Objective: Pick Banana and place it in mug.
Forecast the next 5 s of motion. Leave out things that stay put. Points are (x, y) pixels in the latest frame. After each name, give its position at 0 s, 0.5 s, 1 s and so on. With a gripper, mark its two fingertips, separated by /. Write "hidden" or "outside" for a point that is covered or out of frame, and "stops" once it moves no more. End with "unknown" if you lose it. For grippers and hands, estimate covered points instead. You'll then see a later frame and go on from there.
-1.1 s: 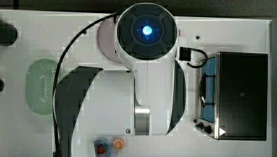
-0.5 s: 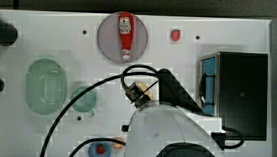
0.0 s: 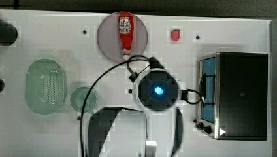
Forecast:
yellow peeled banana: hidden hidden (144, 92) (144, 92) (144, 92) hidden hidden (148, 88) hidden (79, 108) hidden
gripper: (155, 103)/(138, 84) (149, 106)/(133, 93) (151, 96)/(135, 85) (153, 98)/(138, 88) (148, 93)/(140, 88) (150, 100)/(142, 95) (156, 96)/(147, 90) (153, 102)/(141, 94) (108, 108)/(97, 101) (70, 108)/(61, 101) (74, 107)/(66, 99)

